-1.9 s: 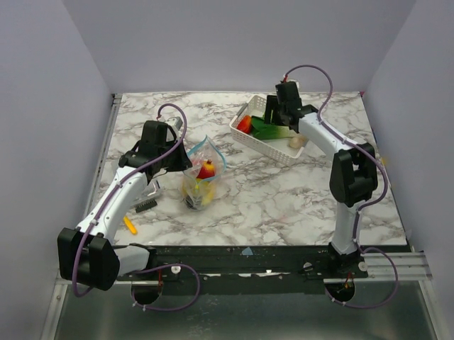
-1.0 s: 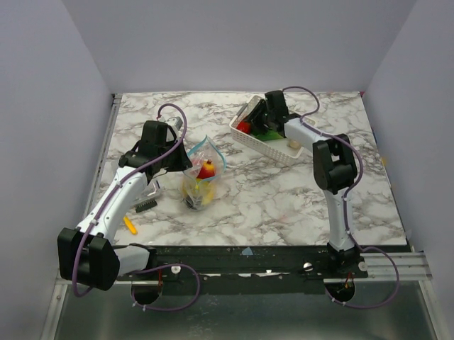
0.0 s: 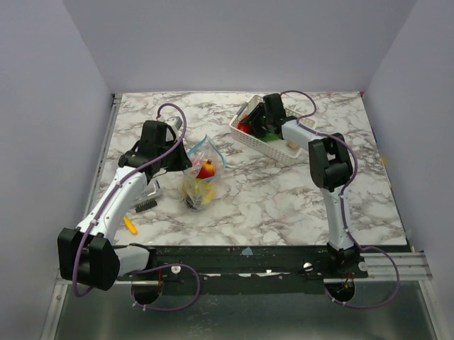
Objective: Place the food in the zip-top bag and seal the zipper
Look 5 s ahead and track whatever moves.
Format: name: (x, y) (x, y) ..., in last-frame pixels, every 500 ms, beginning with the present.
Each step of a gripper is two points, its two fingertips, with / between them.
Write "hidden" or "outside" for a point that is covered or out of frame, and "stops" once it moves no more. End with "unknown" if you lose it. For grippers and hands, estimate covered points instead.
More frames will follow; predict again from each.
red-orange mango: (245, 125) (247, 110) (226, 133) (210, 158) (209, 163) (209, 168) stops
robot's right gripper: (242, 123)/(249, 130) (244, 109)/(251, 114) (230, 120)/(239, 122) (208, 161)/(218, 159) (205, 158)/(224, 157) (236, 121)/(256, 125) (265, 106)/(282, 114) (267, 107)/(282, 109) (267, 113)/(281, 114) (259, 120)/(278, 119) (256, 128)/(274, 127)

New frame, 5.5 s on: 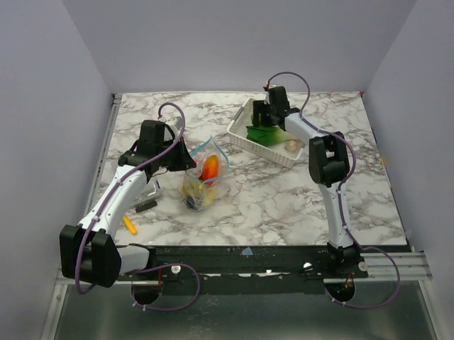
clear zip-top bag with blue zipper: (204, 175) (204, 175) (204, 175) (204, 175) (203, 174) (204, 174) (204, 174) (204, 174) (204, 169) (214, 184) (215, 184)
red-orange mango: (210, 170) (210, 170) (210, 170) (208, 169) (207, 169) (210, 170) (211, 170) (212, 173) (206, 169) (218, 185) (220, 186)
green starfruit: (260, 117) (255, 109) (260, 96) (221, 122) (202, 156) (206, 172) (205, 173) (197, 188) (200, 185) (206, 192) (204, 196)
red-yellow pomegranate: (205, 174) (205, 174) (205, 174) (204, 174) (204, 174) hidden hidden (204, 172) (205, 169) (226, 183) (225, 177)
yellow banana: (199, 191) (199, 191) (199, 191) (198, 191) (197, 191) (197, 191) (197, 191) (198, 193) (206, 192) (212, 201) (219, 201)
robot's left gripper: (196, 164)/(196, 164) (196, 164)/(196, 164) (196, 163)/(196, 163) (195, 162)/(195, 162) (193, 160)/(194, 160) (192, 160)/(193, 160) (192, 160)/(193, 160) (194, 161)/(194, 161) (197, 157)/(197, 157) (218, 165)/(218, 165) (216, 168)/(230, 179)
robot's right gripper: (253, 123)/(268, 122) (252, 116)/(262, 116) (255, 104)/(266, 105) (218, 131)/(229, 128) (202, 163)/(213, 162) (198, 164)/(215, 164) (216, 145)/(235, 143) (216, 160)/(221, 159) (205, 145)/(205, 145) (226, 167)/(226, 167) (223, 156)/(223, 156)

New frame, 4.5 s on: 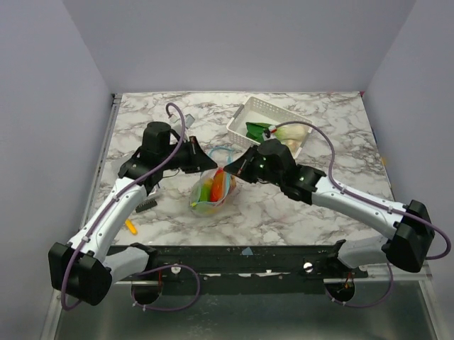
clear zip-top bag with blue zipper: (214, 184) (215, 184) (213, 185) (213, 189) (214, 192) (214, 194) (226, 198) (238, 185) stops
red-orange mango: (218, 185) (221, 186) (216, 185) (216, 189) (217, 193) (219, 195) (226, 202) (238, 187) stops
green starfruit: (206, 192) (204, 196) (201, 198) (200, 201) (200, 204) (200, 205) (205, 203) (220, 183) (221, 181) (222, 183) (222, 185)
red-yellow pomegranate: (226, 183) (225, 177) (226, 177) (228, 182) (230, 188) (232, 191) (239, 200) (251, 189) stops
yellow banana: (211, 201) (219, 201) (219, 202) (217, 205) (215, 208) (215, 210) (218, 212) (230, 199) stops
robot's left gripper: (217, 164)/(217, 164) (216, 168)/(230, 178) (215, 172)/(216, 173) (217, 176)/(217, 177) (221, 184)/(221, 184) (223, 187)/(224, 187) (202, 171)/(220, 186) (195, 179)/(213, 193) (197, 172)/(216, 186) (194, 164)/(216, 176) (212, 173)/(218, 179)
robot's right gripper: (225, 167)/(225, 167) (224, 156)/(224, 156) (225, 156)/(227, 158) (238, 155)/(254, 143) (228, 183)/(232, 166) (223, 187)/(227, 174) (237, 195)/(237, 195) (252, 177)/(252, 177) stops

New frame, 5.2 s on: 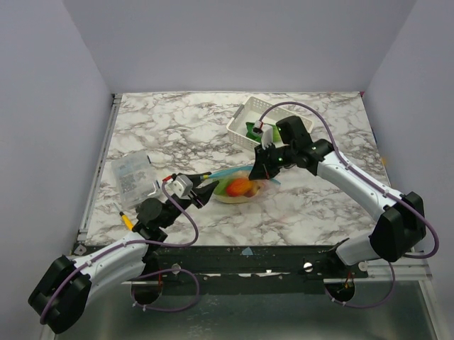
robot's left gripper: (212, 173)/(219, 180) (215, 177)/(216, 178) (216, 180)/(217, 181) (218, 183)/(218, 183) (218, 183)/(218, 183) (217, 184)/(218, 185) (216, 181)/(219, 185) (218, 182)/(218, 183) (217, 182)/(217, 182) (217, 182)/(217, 182) (213, 180)/(213, 180)
robot's right gripper: (250, 177)/(250, 177) (249, 178)/(249, 178) (237, 176)/(245, 164) (224, 189)/(229, 171) (221, 182)/(224, 164) (218, 178)/(218, 178) (221, 175)/(221, 175) (216, 179)/(215, 167) (211, 181)/(211, 175) stops

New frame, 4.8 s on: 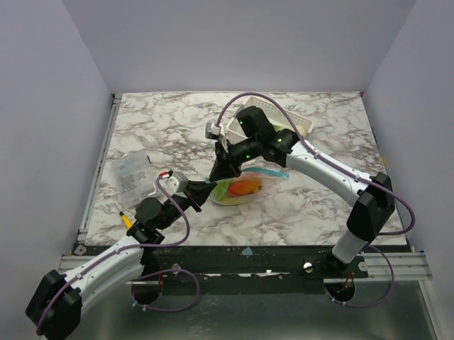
clear zip-top bag with blue zipper: (245, 186) (236, 188) (216, 187) (211, 187) (207, 184) (211, 183) (229, 200) (227, 193) (223, 191) stops
red-orange mango: (244, 188) (237, 186) (223, 183) (217, 184) (211, 181) (224, 177) (247, 207) (245, 191) (239, 179) stops
green starfruit: (222, 188) (213, 187) (199, 184) (192, 185) (186, 182) (195, 183) (214, 198) (215, 188) (212, 178) stops
red-yellow pomegranate: (253, 187) (245, 188) (233, 191) (228, 192) (218, 190) (220, 188) (235, 218) (237, 207) (238, 196) stops
yellow banana: (231, 200) (223, 200) (210, 203) (204, 203) (194, 201) (193, 200) (206, 218) (209, 210) (213, 198) stops
dark purple round fruit: hidden hidden hidden hidden hidden (175, 200) (190, 211) (194, 210) (196, 203) stops
small red fruit: hidden hidden hidden hidden hidden hidden (233, 232) (233, 223) (234, 214) stops
robot's left gripper: (215, 181)/(216, 181) (206, 176)/(206, 176) (188, 171)/(188, 171) (179, 171)/(179, 171) (177, 166)/(177, 166) (191, 160)/(191, 160) (209, 176)/(209, 176) (205, 161)/(205, 161) (190, 157)/(206, 148) (154, 135)/(179, 134) (132, 144)/(159, 155)
robot's right gripper: (210, 179)/(210, 179) (222, 174)/(222, 174) (246, 171)/(246, 171) (254, 172)/(254, 172) (250, 173)/(258, 161) (261, 143)/(280, 132) (266, 135)/(287, 126) (271, 134)/(293, 125) (275, 135)/(300, 127) (306, 123)/(337, 121) (340, 126)/(370, 128)

